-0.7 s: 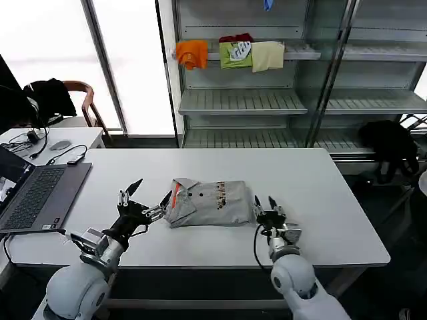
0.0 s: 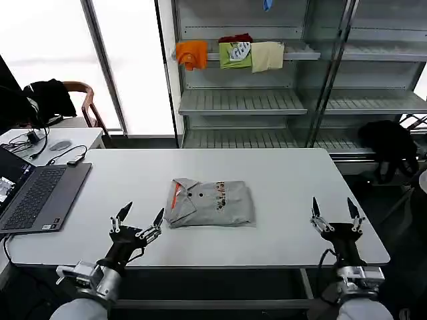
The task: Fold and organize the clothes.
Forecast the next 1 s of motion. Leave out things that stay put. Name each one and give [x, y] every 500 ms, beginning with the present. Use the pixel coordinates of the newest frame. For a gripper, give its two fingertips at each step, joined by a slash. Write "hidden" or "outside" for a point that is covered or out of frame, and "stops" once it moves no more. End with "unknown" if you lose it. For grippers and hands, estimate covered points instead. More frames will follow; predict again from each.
robot's left gripper: [138, 202]/[164, 207] [109, 220]/[136, 220] [97, 228]/[125, 226]
robot's right gripper: [312, 194]/[342, 194] [328, 213]/[361, 213] [331, 221]/[364, 221]

